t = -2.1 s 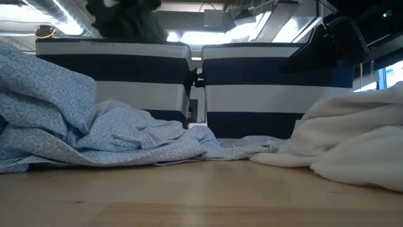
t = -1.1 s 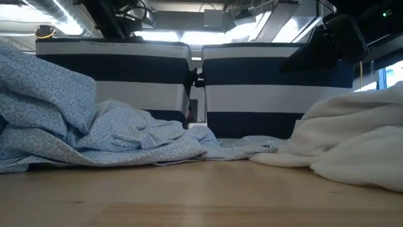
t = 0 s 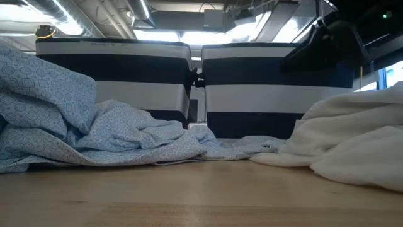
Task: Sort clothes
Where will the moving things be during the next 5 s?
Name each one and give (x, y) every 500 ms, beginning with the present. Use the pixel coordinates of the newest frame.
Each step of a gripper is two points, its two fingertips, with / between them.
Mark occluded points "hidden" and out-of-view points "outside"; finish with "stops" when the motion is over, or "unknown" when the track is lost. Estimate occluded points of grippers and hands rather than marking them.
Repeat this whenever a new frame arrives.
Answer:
large white cloth: (349, 140) (349, 140) (349, 140) (349, 140) (349, 140) (349, 153) (348, 143) (335, 121) (311, 102) (307, 82) (317, 82)
left gripper: outside outside (133, 28)/(152, 24) (139, 36)/(149, 33) (140, 37)/(149, 33) (142, 34)/(152, 31) (142, 34)/(152, 31) (142, 34)/(152, 31) (142, 34)/(152, 31) (143, 33)/(152, 30) (146, 29)/(155, 26)
right gripper: (281, 71)/(283, 62) (268, 24)/(264, 14) (288, 18)/(284, 12) (317, 30)/(313, 22) (350, 105)/(334, 96) (361, 143)/(343, 130) (355, 123)/(345, 116) outside outside outside outside

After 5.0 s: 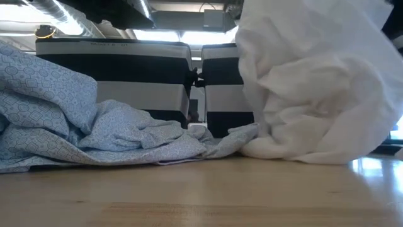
large white cloth: (317, 82) (314, 87) (314, 90) (315, 93) (315, 93) (315, 93) (314, 94) (313, 95) (307, 98) (296, 101) (286, 92)
right gripper: outside (255, 19)/(247, 14) (255, 27)/(244, 24) (255, 35)/(241, 34) (270, 12)/(259, 12) (315, 18)/(309, 16) (347, 53)/(361, 55) (341, 72)/(369, 73) (317, 85)/(349, 86) (296, 105)/(313, 100) (284, 104)/(291, 100)

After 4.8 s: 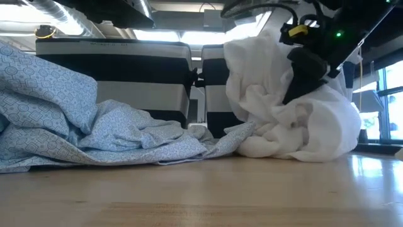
large white cloth: (290, 100) (280, 79) (270, 59) (259, 39) (255, 41) (251, 44) (248, 46) (243, 48) (241, 50) (234, 51) (225, 49)
right gripper: (284, 104)/(291, 100) outside outside outside outside (264, 37)/(271, 37) (267, 34)/(268, 32) (264, 22)/(256, 18) (264, 29)/(258, 27) (261, 44)/(257, 41) (246, 36)/(242, 33)

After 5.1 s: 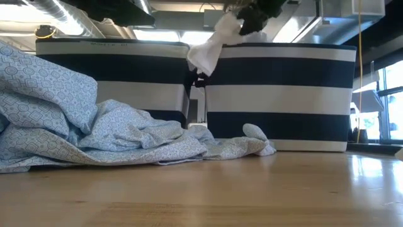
large white cloth: (224, 49) (218, 50) (213, 45) (212, 45) hidden hidden hidden hidden hidden hidden hidden
right gripper: (243, 35)/(239, 32) (261, 52)/(255, 49) (238, 9)/(230, 9) (222, 66)/(213, 60) (213, 51)/(204, 46) (241, 55)/(233, 52) outside outside outside outside outside

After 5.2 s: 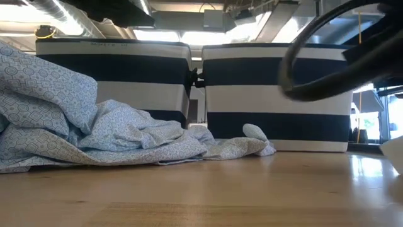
small white cloth: (397, 154) (369, 160) (334, 121) (288, 61) (270, 23) hidden hidden hidden hidden hidden hidden
left gripper: (147, 26)/(156, 22) (147, 26)/(156, 22) (147, 26)/(156, 22) (147, 26)/(156, 22) (147, 26)/(156, 22) (147, 26)/(156, 22) (147, 26)/(156, 22) (144, 28)/(154, 25) (139, 33)/(151, 29) (123, 50)/(139, 46) (87, 98)/(110, 96)
right gripper: outside (391, 150)/(386, 144) (339, 88)/(333, 85) (286, 17)/(281, 15) outside outside (272, 79)/(263, 77) (265, 64)/(256, 61) (255, 38)/(243, 35) (249, 42)/(239, 38) (237, 81)/(234, 75)

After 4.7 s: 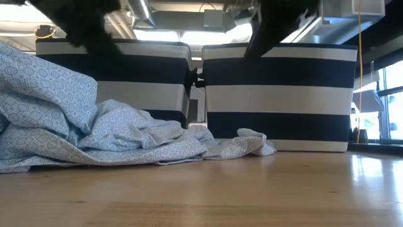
light blue patterned garment: (94, 125) (99, 125) (112, 123) (121, 123) (122, 123) (121, 123) (113, 124) (112, 125) (111, 123) (108, 127) (102, 128)
left gripper: (108, 67)/(127, 63) (92, 111)/(113, 109) (128, 109)/(139, 109) (123, 96)/(139, 96) (123, 100)/(142, 100) (132, 114)/(152, 112) (170, 116)/(181, 112) (187, 108)/(198, 101) (183, 106)/(193, 100) (162, 123)/(170, 120) (150, 127)/(157, 125)
right gripper: (251, 64)/(243, 59) (233, 91)/(231, 85) (246, 110)/(240, 103) (276, 135)/(269, 123) (275, 143)/(263, 130) (265, 152)/(253, 138) (231, 144)/(225, 133) (198, 118)/(194, 111) (191, 107)/(187, 100) (190, 98)/(188, 87) (244, 95)/(244, 79)

